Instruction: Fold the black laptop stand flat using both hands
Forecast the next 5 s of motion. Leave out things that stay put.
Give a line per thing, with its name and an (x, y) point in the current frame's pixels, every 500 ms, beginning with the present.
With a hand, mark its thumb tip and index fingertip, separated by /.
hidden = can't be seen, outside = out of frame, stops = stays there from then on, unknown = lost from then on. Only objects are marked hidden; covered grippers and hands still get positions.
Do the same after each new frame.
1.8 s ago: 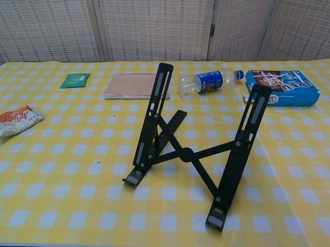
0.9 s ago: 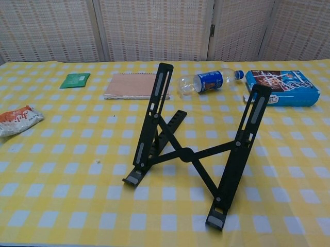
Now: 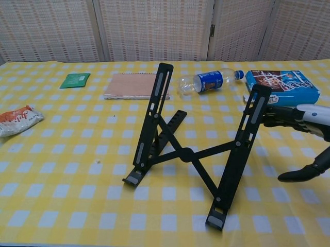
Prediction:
black folding laptop stand: (196, 149) (176, 144) (156, 137) (147, 138) (141, 147) (139, 150) (138, 152) stops
right robot hand: (279, 178)/(244, 112) (228, 157)/(202, 100) (189, 139)/(167, 88) (190, 151)/(158, 94) (195, 184)/(142, 107) (203, 190)/(139, 109) (217, 184)/(150, 110) (225, 176)/(168, 120) (221, 192)/(166, 138) (219, 191)/(160, 125) (215, 181)/(152, 103)

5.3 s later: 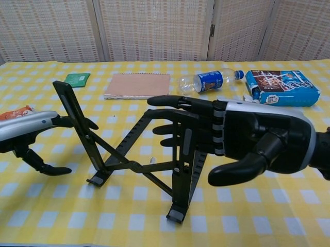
black folding laptop stand: (139, 154) (139, 154) (139, 154) (139, 154) (139, 153) (139, 153) (138, 153) (138, 153) (139, 152) (144, 149) (153, 144)
left robot hand: (70, 171)/(97, 128) (88, 164)/(108, 135) (94, 162)/(111, 138) (96, 161)/(111, 140) (97, 160)/(110, 140) (96, 160)/(107, 141) (94, 162)/(104, 138) (86, 161)/(102, 116) (70, 154)/(85, 108) (65, 156)/(79, 108) (64, 151)/(84, 103)
right robot hand: (210, 179)/(148, 101) (208, 178)/(150, 104) (209, 178)/(153, 107) (212, 178)/(156, 108) (213, 179)/(156, 110) (213, 182)/(155, 112) (214, 185)/(156, 114) (203, 187)/(156, 109) (170, 161)/(151, 90) (187, 140)/(176, 78) (237, 110)/(231, 58)

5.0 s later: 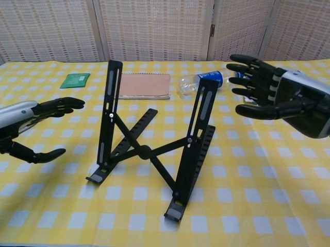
black folding laptop stand: (153, 144) (155, 158) (155, 158) (155, 158) (155, 158) (153, 158) (132, 157) (127, 157) (127, 157) (127, 157) (129, 158)
left robot hand: (64, 151)/(84, 103) (74, 141)/(102, 93) (87, 144)/(119, 97) (86, 149)/(118, 102) (78, 151)/(109, 103) (73, 153)/(105, 105) (71, 150)/(103, 102) (75, 124)/(107, 81) (90, 122)/(127, 87) (94, 131)/(133, 98) (98, 136)/(138, 102)
right robot hand: (237, 110)/(231, 58) (261, 128)/(241, 48) (249, 152)/(213, 79) (238, 148)/(206, 100) (224, 143)/(205, 119) (210, 144)/(195, 127) (186, 137)/(172, 121) (185, 129)/(168, 110) (189, 143)/(170, 122) (190, 156)/(170, 137) (184, 166)/(164, 148)

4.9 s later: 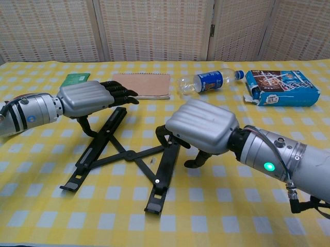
black folding laptop stand: (128, 158) (131, 161) (129, 161) (126, 162) (124, 164) (124, 164) (123, 164) (119, 162) (118, 163) (133, 167) (136, 168)
left robot hand: (98, 136)/(138, 102) (100, 138)/(139, 102) (101, 141)/(141, 105) (104, 145)/(145, 108) (103, 142)/(141, 101) (85, 130)/(119, 82) (67, 128)/(100, 79) (60, 129)/(91, 80) (58, 130)/(89, 80) (60, 128)/(92, 78) (48, 119)/(75, 65)
right robot hand: (185, 164)/(166, 146) (177, 173)/(156, 156) (170, 174)/(148, 157) (158, 173)/(135, 156) (154, 177)/(121, 157) (158, 186)/(95, 159) (154, 185)/(92, 167) (144, 185)/(86, 168) (139, 184)/(90, 168) (147, 183)/(100, 167) (191, 154)/(138, 115)

